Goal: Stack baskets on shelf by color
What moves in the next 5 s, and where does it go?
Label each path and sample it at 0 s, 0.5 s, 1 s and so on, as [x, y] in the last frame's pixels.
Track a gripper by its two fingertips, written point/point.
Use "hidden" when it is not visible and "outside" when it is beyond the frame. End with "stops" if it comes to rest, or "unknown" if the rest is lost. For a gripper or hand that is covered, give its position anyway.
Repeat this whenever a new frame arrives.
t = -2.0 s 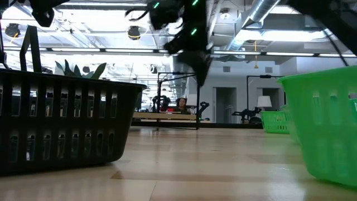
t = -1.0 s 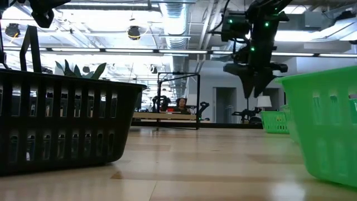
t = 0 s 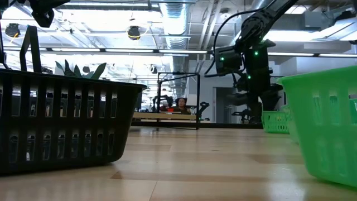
green plastic basket: [281, 122] [264, 102] [189, 28] [150, 55] [135, 79] [133, 92] [131, 99] stops
green plastic basket: [313, 124] [313, 124] [313, 124] [313, 124] [313, 124] [313, 124] [313, 124] [313, 124] [313, 124] hidden [290, 123]
robot's right gripper: [259, 123]/[267, 120] [252, 97]/[252, 97] [189, 31]/[189, 31] [152, 64]/[152, 63] [146, 87]/[145, 86] [150, 94]/[149, 93] [146, 93]/[143, 85] [149, 73]/[149, 64] [252, 58]/[264, 59] [283, 106]/[302, 100] [283, 125]/[285, 125]

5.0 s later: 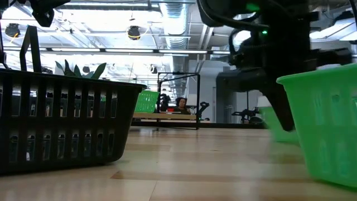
green plastic basket: [294, 124] [215, 84] [140, 44] [137, 57] [133, 60] [130, 68] [132, 72] [131, 79] [131, 89] [132, 97] [132, 97]
robot's right gripper: [286, 127]/[289, 126] [192, 60]/[193, 60] [146, 57]/[146, 57] [146, 64]/[146, 64] [143, 66]/[142, 66] [143, 81]/[143, 81] [143, 81]/[142, 80] [145, 82]/[141, 79] [146, 84]/[140, 78] [152, 70]/[148, 64] [246, 43]/[243, 50]

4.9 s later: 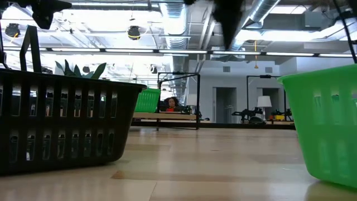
green plastic basket: [341, 126] [341, 126] [334, 126] [327, 126] [319, 126] [194, 65] [155, 65] [139, 70] [136, 75] stops
robot's right gripper: [229, 46]/[229, 52] outside/[352, 19] outside outside [353, 97]/[351, 98] [204, 53]/[204, 53] [163, 62]/[163, 62] [152, 71]/[151, 70] [151, 71]/[150, 70] stops

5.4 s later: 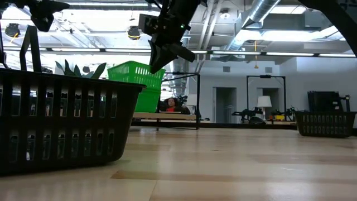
green plastic basket: [136, 77] [135, 78] [134, 79] [133, 79] [133, 81] [133, 87] [134, 92] stops
black plastic basket: [59, 122] [59, 122] [59, 122] [59, 122] [59, 122] [59, 122] [59, 122] [60, 122] [63, 122] [66, 122] [98, 0]
robot's left gripper: [69, 6]/outside [69, 6]/outside [69, 6]/outside [69, 6]/outside [69, 8]/outside [69, 8]/outside [69, 9]/outside [70, 10]/outside [69, 10]/outside [69, 14]/outside [68, 14]/outside
robot's right gripper: [151, 73]/[149, 71] [150, 73]/[148, 70] [144, 69]/[141, 65] [141, 65]/[139, 62] [139, 67]/[140, 64] [144, 68]/[144, 64] outside/[102, 2] outside [22, 53]/[45, 66] [60, 139]/[65, 134] outside

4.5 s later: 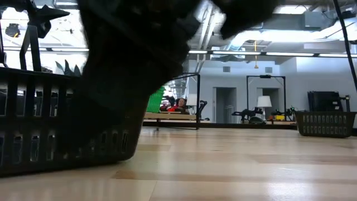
black plastic basket: [66, 122] [98, 0] [99, 28] [87, 33] [86, 42] [82, 56] [83, 59] [82, 71] [81, 82] [80, 89] [80, 89]
robot's right gripper: [60, 139]/[65, 134] outside [99, 36]/[99, 36] [85, 46]/[85, 46] [82, 48]/[82, 48] [80, 63]/[80, 63] [84, 67]/[84, 66] [89, 72]/[89, 70] [86, 62]/[88, 60] [162, 66]/[164, 66] [246, 76]/[247, 72]

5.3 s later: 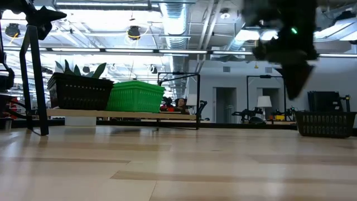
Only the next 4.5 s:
black plastic basket: [325, 124] [325, 124] [263, 78] [195, 44] [180, 57] [179, 76] [179, 80] [176, 86] [173, 91] [169, 94]
robot's left gripper: [66, 16]/outside [67, 16]/[61, 1] [67, 16]/[61, 1] [67, 17]/[61, 1] [67, 18]/[61, 3] [68, 19]/[62, 4] stops
robot's right gripper: [290, 99]/[294, 96] [320, 127]/[323, 122] [265, 88]/[265, 88] [188, 35]/[188, 35] [183, 80]/[183, 80] [185, 86]/[185, 85] [186, 89]/[186, 89] [181, 101]/[181, 101] [181, 99]/[181, 99] [180, 102]/[179, 102]

